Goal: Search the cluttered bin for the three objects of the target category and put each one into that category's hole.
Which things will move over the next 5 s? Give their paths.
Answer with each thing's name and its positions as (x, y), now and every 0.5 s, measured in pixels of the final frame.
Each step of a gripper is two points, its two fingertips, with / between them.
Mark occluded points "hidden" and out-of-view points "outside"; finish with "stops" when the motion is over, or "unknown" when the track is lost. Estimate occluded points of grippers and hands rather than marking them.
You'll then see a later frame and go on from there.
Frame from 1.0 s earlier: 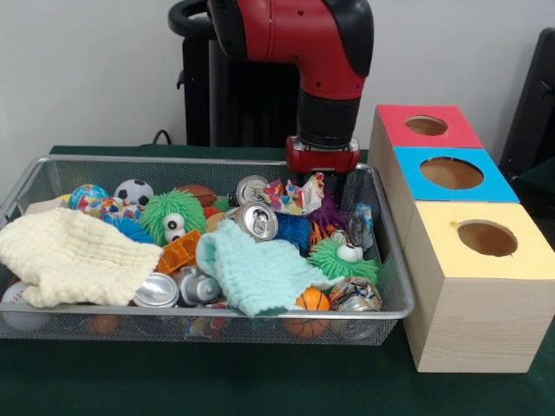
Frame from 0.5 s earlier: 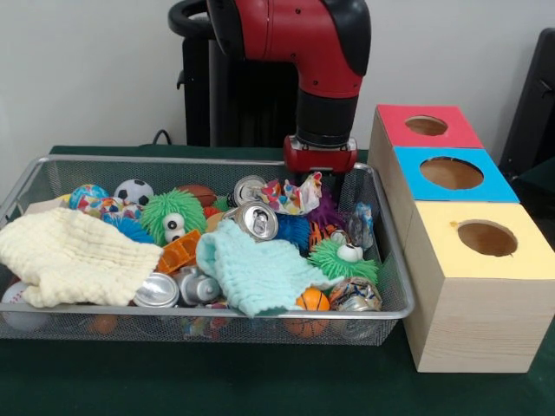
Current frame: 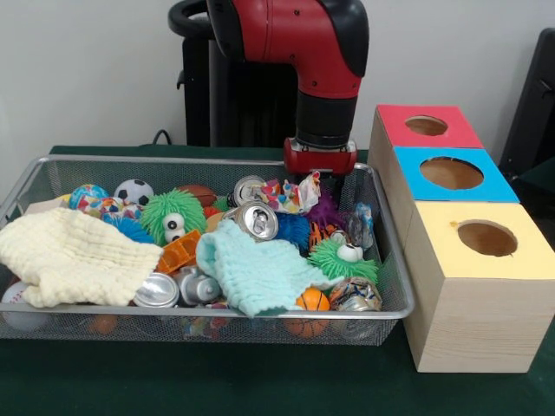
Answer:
crumpled polka-dot wrapper: (290, 194) (288, 193) (286, 193) (285, 194) (288, 196) (295, 199) (297, 204) (295, 206) (295, 211) (304, 220) (306, 215)
purple spiky ball: (321, 211) (320, 211) (319, 210) (317, 211) (317, 213) (317, 216) (319, 218) (318, 213) (313, 202) stops
gripper: (326, 212)/(300, 212) (324, 210)/(299, 211) (322, 211)/(296, 211) (322, 213)/(295, 213) (321, 219)/(294, 219) (322, 223)/(296, 224) (327, 227)/(301, 228) (330, 224)/(303, 226) (331, 204)/(303, 205) (332, 195)/(305, 196) (335, 206)/(308, 208)

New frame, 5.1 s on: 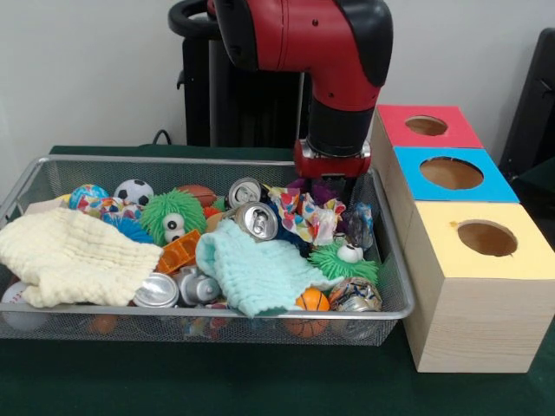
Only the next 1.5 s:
crumpled polka-dot wrapper: (306, 214) (307, 211) (306, 219) (304, 226)
gripper: (335, 210)/(309, 211) (336, 213)/(310, 215) (337, 209)/(311, 210) (337, 179)/(310, 180)

